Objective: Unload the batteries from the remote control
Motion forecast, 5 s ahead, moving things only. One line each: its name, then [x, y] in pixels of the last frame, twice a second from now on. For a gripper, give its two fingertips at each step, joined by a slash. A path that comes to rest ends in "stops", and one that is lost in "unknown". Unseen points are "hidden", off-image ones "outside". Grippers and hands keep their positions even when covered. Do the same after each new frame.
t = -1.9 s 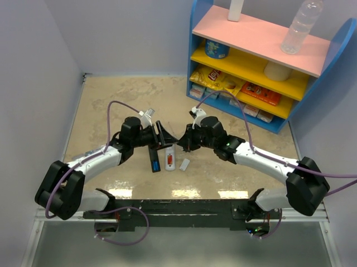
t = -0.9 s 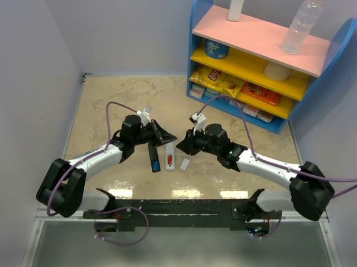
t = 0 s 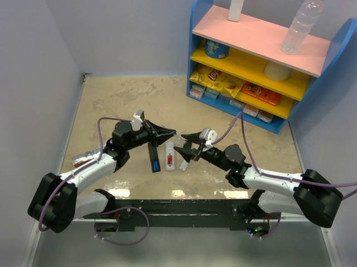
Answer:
thin screwdriver: [179, 137] [179, 136] [178, 130] [177, 121] [169, 138] [159, 148] [155, 152] [154, 152] hidden hidden [153, 154]
robot's left gripper: [175, 132]/[175, 132] [175, 132]/[175, 131] [174, 136]/[177, 127] [146, 136]/[156, 132] [140, 147]/[147, 143] [142, 151]/[149, 147] [144, 153]/[150, 150] [146, 155]/[151, 152] [146, 158]/[150, 156] [149, 162]/[151, 160] [142, 153]/[147, 150]
robot's right gripper: [174, 147]/[180, 135] [175, 137]/[177, 134] [176, 128]/[178, 126] [181, 117]/[183, 116] [169, 138]/[171, 137] [159, 149]/[161, 148] [158, 154]/[160, 153] [156, 153]/[157, 152] [152, 152]/[154, 151] [151, 152]/[152, 151] [153, 153]/[155, 152]

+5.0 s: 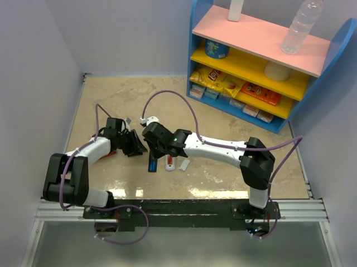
thin screwdriver: [153, 154] [155, 155] [161, 155] [166, 154] [169, 155] [171, 157] [171, 157] [170, 155] [169, 154] stops
blue battery: [151, 165] [151, 165] [154, 165] [156, 165] [157, 164] [154, 167] [147, 184] [146, 189] [145, 193] [144, 196] [144, 196]
robot's left gripper: [142, 153]/[147, 150] [146, 157]/[150, 155] [148, 157]/[151, 155] [149, 157]/[151, 156] [149, 157]/[151, 156] [150, 158]/[151, 156] [150, 157]/[152, 156] [146, 154]/[149, 152] [145, 155]/[150, 153] [150, 155]/[154, 153] [151, 154]/[155, 152]
robot's right gripper: [153, 153]/[155, 152] [156, 153]/[158, 152] [162, 152]/[164, 152] [165, 152]/[167, 152] [169, 153]/[170, 152] [170, 155]/[171, 155] [170, 154]/[171, 154] [168, 153]/[169, 153] [168, 149]/[169, 148] [167, 151]/[168, 150] [165, 150]/[166, 149]

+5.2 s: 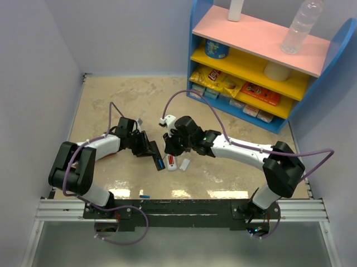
thin screwdriver: [167, 153] [166, 154] [167, 154] [166, 154] [165, 154] [164, 154] [160, 154] [165, 154] stops

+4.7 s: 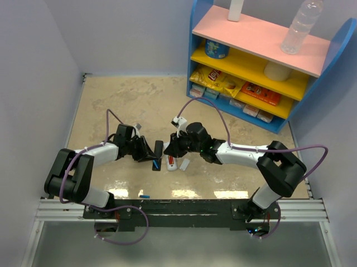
thin screwdriver: [166, 154] [164, 156] [164, 158] [166, 156] [173, 150] [177, 150] [177, 150] [174, 150] [170, 152] [172, 150] [178, 150]
blue battery: [156, 164] [155, 165] [152, 175] [149, 187] [149, 196] stops
robot's left gripper: [153, 158]/[156, 157] [153, 158]/[156, 157] [153, 158]/[155, 157] [151, 158]/[155, 157] [151, 157]/[155, 155] [162, 153]/[167, 152] stops
robot's right gripper: [165, 152]/[166, 151] [164, 154]/[165, 153] [163, 157]/[164, 156] [166, 157]/[167, 156] [174, 146]/[175, 145] [177, 147]/[179, 146] [176, 148]/[178, 146] [173, 149]/[174, 148] [169, 150]/[170, 149] [170, 145]/[171, 144] [177, 146]/[179, 145]

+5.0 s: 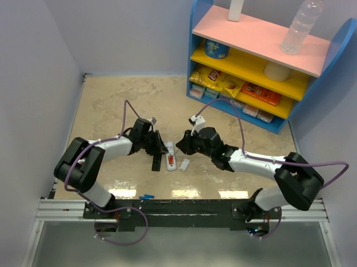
robot's right gripper: [177, 146]/[179, 145] [182, 147]/[183, 147] [184, 148]/[185, 148] [184, 149]/[185, 148] [184, 147]/[184, 147] [182, 145]/[182, 145] [179, 143]/[180, 142] [178, 143]/[178, 142] [176, 145]/[176, 145] [175, 146]/[176, 145] [180, 140]/[181, 140]

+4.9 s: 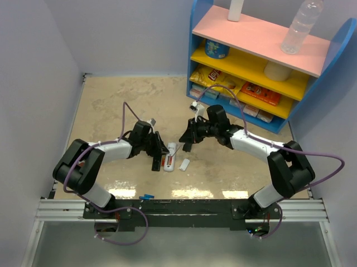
white remote control: [170, 157] [170, 158] [171, 159] [171, 159] [172, 159] [178, 159] stops
thin screwdriver: [180, 147] [179, 148] [178, 150] [180, 151] [182, 151] [186, 150] [188, 151] [188, 151] [187, 151] stops
red-orange battery: [170, 161] [170, 161] [171, 163] [171, 163] [173, 163] [179, 163] stops
robot's left gripper: [166, 153]/[169, 152] [166, 154]/[169, 152] [167, 156]/[170, 155] [164, 164]/[168, 163] [166, 167]/[170, 166] [174, 166]/[178, 165] [176, 158]/[179, 157] stops
robot's right gripper: [180, 140]/[181, 140] [179, 142]/[180, 141] [176, 146]/[177, 145] [179, 146]/[181, 145] [180, 145]/[182, 144] [186, 140]/[188, 139] [190, 144]/[191, 143] [187, 145]/[189, 144] [186, 147]/[188, 146] [183, 146]/[185, 145] [179, 144]/[181, 143]

